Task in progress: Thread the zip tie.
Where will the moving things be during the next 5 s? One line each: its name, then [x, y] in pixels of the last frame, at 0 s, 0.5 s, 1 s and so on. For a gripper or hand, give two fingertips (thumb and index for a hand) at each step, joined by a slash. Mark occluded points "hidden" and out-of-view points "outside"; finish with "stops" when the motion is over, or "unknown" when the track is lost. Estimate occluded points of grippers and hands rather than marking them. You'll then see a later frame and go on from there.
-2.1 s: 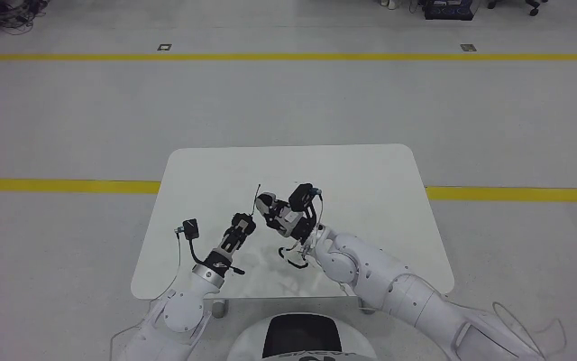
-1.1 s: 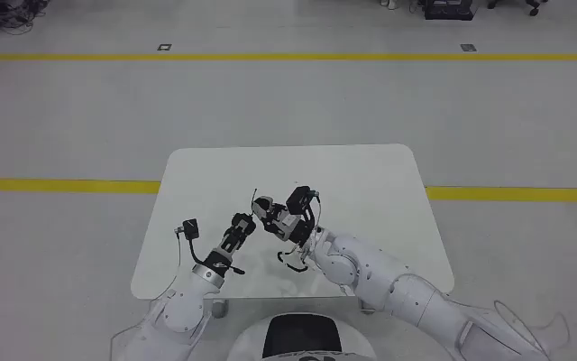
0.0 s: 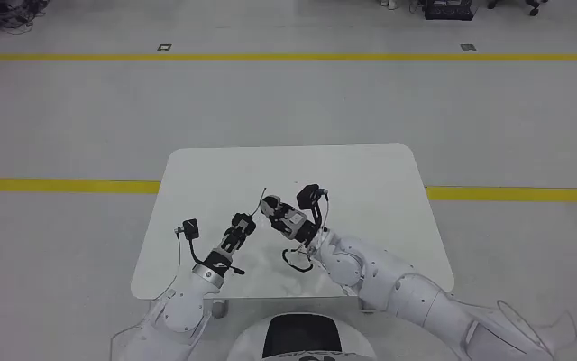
black zip tie: [247, 218] [247, 218] [247, 218] [247, 218] [247, 218] [247, 218] [247, 220] [245, 223] [243, 225] [245, 226] [259, 221]
robot's left gripper: [248, 216]/[248, 216] [248, 216]/[248, 216] [248, 216]/[248, 216] [248, 216]/[248, 216] [248, 216]/[248, 216] [248, 216]/[248, 216] [248, 216]/[248, 215] [248, 222]/[248, 222] [243, 221]/[243, 221] [246, 223]/[246, 223] [263, 220]/[263, 220]
robot's right gripper: [259, 202]/[260, 202] [258, 203]/[258, 203] [258, 204]/[258, 203] [256, 206]/[256, 206] [254, 207]/[255, 207] [257, 217]/[273, 204] [263, 222]/[287, 204] [269, 221]/[285, 214] [308, 199]/[296, 218] [335, 204]/[305, 227] [320, 189]/[289, 226]

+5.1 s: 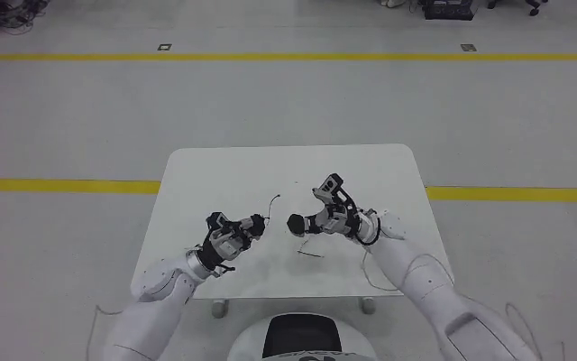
black zip tie: [270, 206] [270, 200] [270, 194] [264, 192] [262, 192] [262, 193] [262, 194] [262, 195] [264, 198] [267, 201] [271, 203]
black zip tie: [261, 220] [263, 214] [265, 208] stops
robot's left gripper: [263, 218]/[262, 218] [267, 214]/[267, 214] [267, 206]/[266, 206] stops
robot's right gripper: [317, 188]/[287, 225] [313, 185]/[281, 224] [308, 185]/[276, 225] [303, 185]/[271, 225] [288, 190]/[269, 216] [283, 192]/[268, 214] [279, 195]/[268, 212] [277, 197]/[268, 211] [273, 204]/[273, 204] [279, 202]/[278, 202] [283, 200]/[283, 200]

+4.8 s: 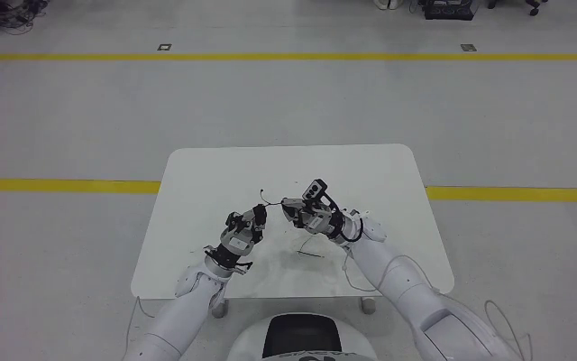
black zip tie: [270, 203] [273, 203] [277, 203] [279, 202] [281, 201] [282, 199] [282, 199] [282, 199] [282, 201] [282, 203] [282, 206]

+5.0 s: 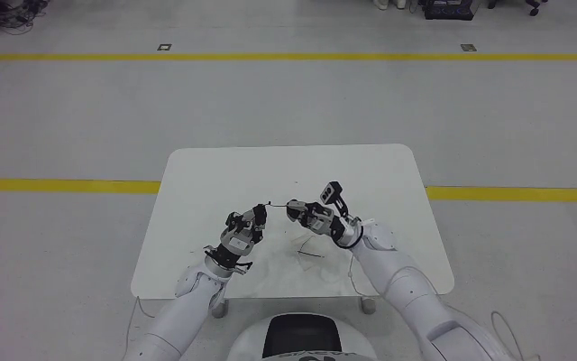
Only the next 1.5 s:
robot's right gripper: [286, 203]/[286, 203] [296, 196]/[291, 203] [318, 179]/[294, 210] [347, 176]/[322, 200]

